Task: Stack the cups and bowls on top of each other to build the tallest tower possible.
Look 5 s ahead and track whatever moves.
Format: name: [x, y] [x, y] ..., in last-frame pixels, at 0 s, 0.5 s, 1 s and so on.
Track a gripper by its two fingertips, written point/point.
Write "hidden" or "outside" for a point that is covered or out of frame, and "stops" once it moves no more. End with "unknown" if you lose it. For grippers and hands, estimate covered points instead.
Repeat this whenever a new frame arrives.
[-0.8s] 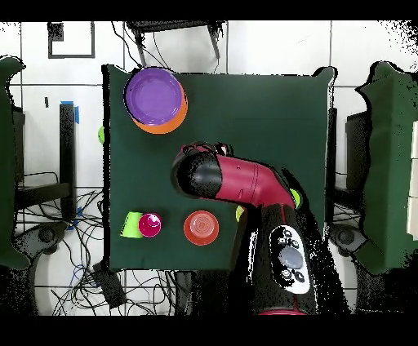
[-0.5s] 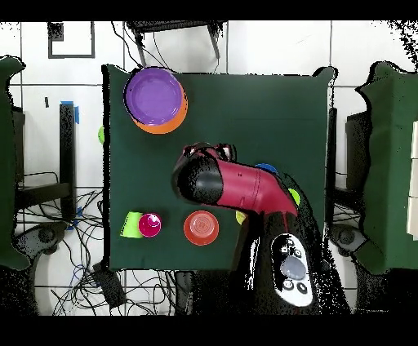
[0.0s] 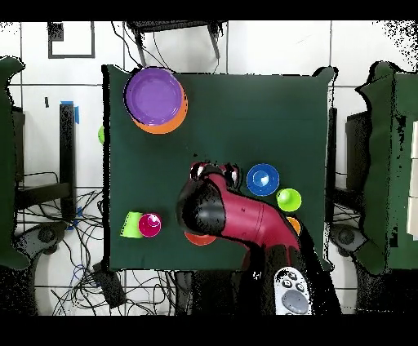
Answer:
red bowl: [201, 228] hidden [201, 228] hidden [201, 228] [201, 228] [201, 228] [201, 228] [203, 232] [206, 237] [210, 241]
robot gripper: [197, 173]/[231, 176] [202, 185]/[232, 194] [209, 190]/[238, 204] [199, 197]/[224, 212] [189, 205]/[214, 220] [186, 209]/[211, 224] [187, 209]/[210, 226] [187, 214]/[205, 231] [188, 223]/[204, 237] [189, 230]/[205, 242] [189, 232]/[207, 245]

